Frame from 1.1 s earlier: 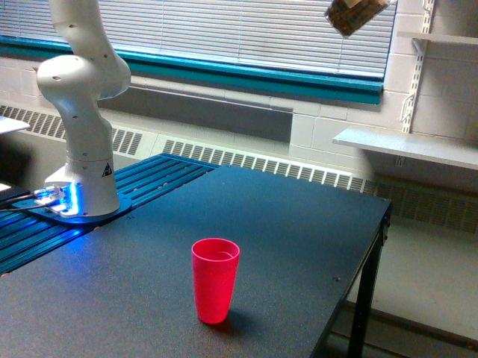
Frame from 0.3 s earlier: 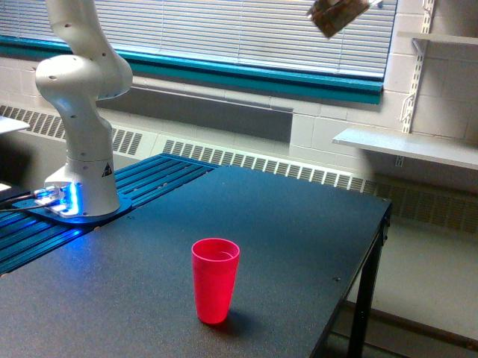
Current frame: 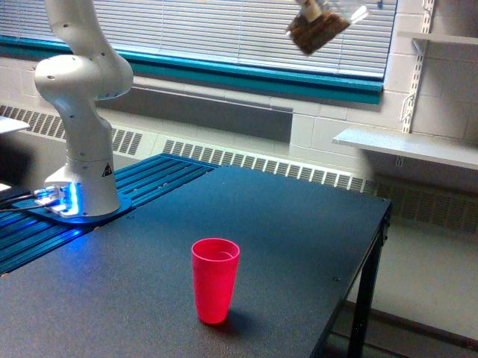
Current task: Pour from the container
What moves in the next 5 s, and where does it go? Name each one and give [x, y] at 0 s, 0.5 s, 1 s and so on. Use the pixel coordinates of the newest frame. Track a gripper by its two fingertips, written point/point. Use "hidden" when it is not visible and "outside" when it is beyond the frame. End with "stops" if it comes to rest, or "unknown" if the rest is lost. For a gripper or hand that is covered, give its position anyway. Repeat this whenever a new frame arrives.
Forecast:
clear plastic container: [327, 19] [290, 46] [243, 82] [210, 113] [195, 141] [186, 164] [180, 178] [176, 187] [178, 191] [181, 196] [187, 200]
brown almonds: [317, 31] [278, 64] [229, 101] [196, 128] [182, 151] [174, 170] [168, 183] [164, 190] [169, 195] [173, 199] [181, 204]
gripper: [320, 23]/[321, 24] [282, 55]/[284, 56] [236, 93]/[238, 93] [202, 120]/[205, 121] [191, 145]/[194, 146] [181, 166]/[184, 166] [174, 177]/[178, 177] [169, 187]/[173, 187] [172, 189]/[175, 190] [176, 193]/[179, 194] [181, 196]/[184, 197]

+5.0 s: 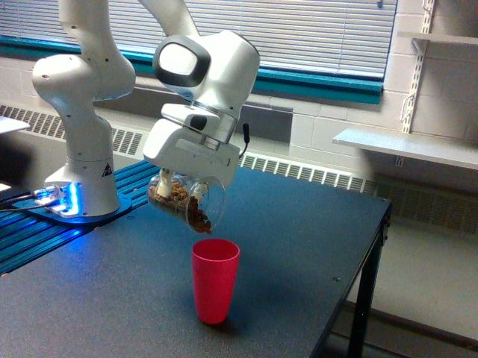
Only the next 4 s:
clear plastic container: [187, 200] [188, 201] [189, 202] [190, 203] [190, 201] [191, 199] [193, 197] [193, 192] [196, 187]
brown almonds: [181, 204] [182, 206] [184, 209] [186, 212] [189, 214] [191, 215] [193, 216] [203, 227] [214, 300]
gripper: [181, 196]/[184, 197] [184, 199]/[187, 200] [183, 200]/[185, 201] [184, 198]/[187, 199] [184, 196]/[186, 197] [184, 194]/[186, 196] [187, 191]/[189, 193] [187, 187]/[189, 188] [190, 180]/[192, 182]

